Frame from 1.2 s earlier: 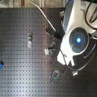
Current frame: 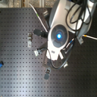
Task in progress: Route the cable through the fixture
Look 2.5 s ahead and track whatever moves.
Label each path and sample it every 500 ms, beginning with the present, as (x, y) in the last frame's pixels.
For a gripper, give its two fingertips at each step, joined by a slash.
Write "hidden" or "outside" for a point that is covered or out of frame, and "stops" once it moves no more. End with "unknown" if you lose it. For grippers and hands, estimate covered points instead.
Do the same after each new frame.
white cable with colored tape marks: (58, 44) (55, 43) (54, 43) (54, 44) (54, 44) (54, 44)
robot's right gripper: (54, 41)/(55, 40) (51, 41)/(51, 40) (50, 42)/(50, 41) (49, 42)/(49, 41) stops

